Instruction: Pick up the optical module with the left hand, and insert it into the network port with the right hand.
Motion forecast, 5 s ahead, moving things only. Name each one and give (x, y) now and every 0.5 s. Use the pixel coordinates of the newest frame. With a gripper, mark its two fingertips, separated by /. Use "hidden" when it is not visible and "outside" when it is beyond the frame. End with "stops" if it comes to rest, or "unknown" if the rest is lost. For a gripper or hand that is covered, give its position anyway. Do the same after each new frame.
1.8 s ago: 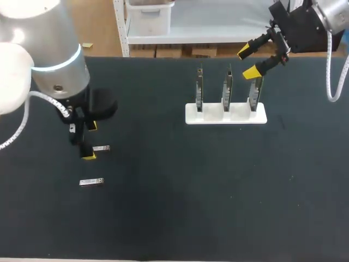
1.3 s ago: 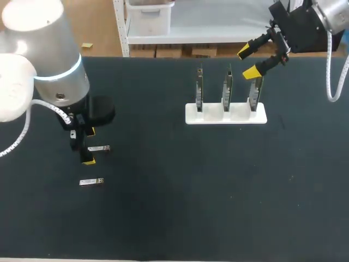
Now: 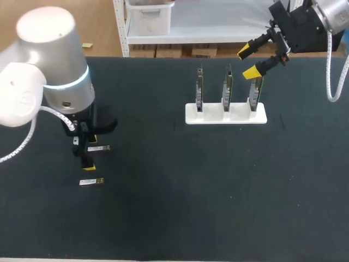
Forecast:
silver optical module: (98, 148) (98, 150) (100, 150) (110, 124) (126, 67) (170, 23) (209, 31) (224, 38) (230, 45) (234, 50) (235, 52)
robot's left gripper: (92, 143)/(91, 168) (93, 146)/(92, 167) (93, 154)/(93, 157) (104, 131)/(105, 135) (119, 68)/(121, 71) (167, 29)/(168, 32) (208, 38)/(208, 41) (224, 45)/(224, 48) (232, 53)/(232, 56) (235, 56)/(235, 59) (236, 59)/(236, 62)

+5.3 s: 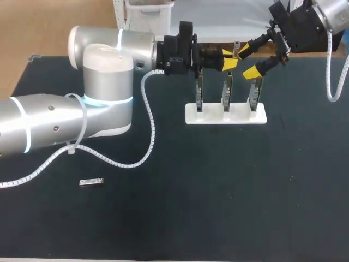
robot's right gripper: (245, 76)/(240, 58) (245, 76)/(240, 58) (245, 76)/(240, 58) (245, 76)/(240, 58) (245, 76)/(240, 58) (245, 76)/(240, 58) (245, 76)/(240, 58) (244, 72)/(240, 54) (243, 66)/(238, 45) (241, 64)/(236, 44) (236, 65)/(232, 45)

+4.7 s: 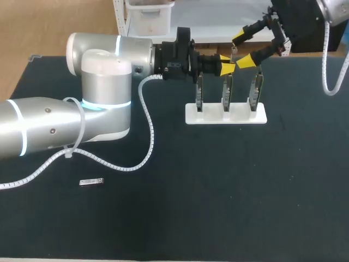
robot's left gripper: (233, 64)/(233, 67) (233, 64)/(233, 67) (233, 64)/(233, 67) (233, 64)/(233, 67) (233, 65)/(234, 68) (231, 58)/(235, 74) (225, 60)/(229, 80) (220, 62)/(224, 83) (218, 68)/(221, 88) (220, 71)/(222, 91) (220, 73)/(221, 92)
robot's right gripper: (238, 65)/(233, 44) (235, 65)/(231, 45) (234, 64)/(230, 44) (233, 57)/(232, 51) (233, 56)/(232, 53) stops

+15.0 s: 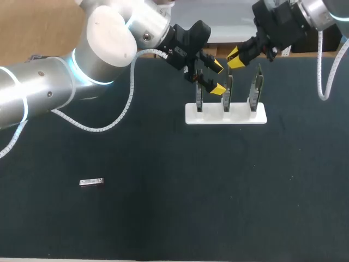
silver optical module: (230, 68) (230, 68) (230, 68) (230, 68) (230, 72) (230, 76) stops
robot's right gripper: (230, 65)/(230, 62) (230, 63)/(229, 50) (235, 57)/(233, 45) (230, 54)/(230, 53) (230, 59)/(230, 59) (229, 67)/(229, 67) (229, 70)/(229, 70) (228, 67)/(228, 67) (253, 53)/(253, 53) (276, 63)/(276, 63) (278, 65)/(278, 65)

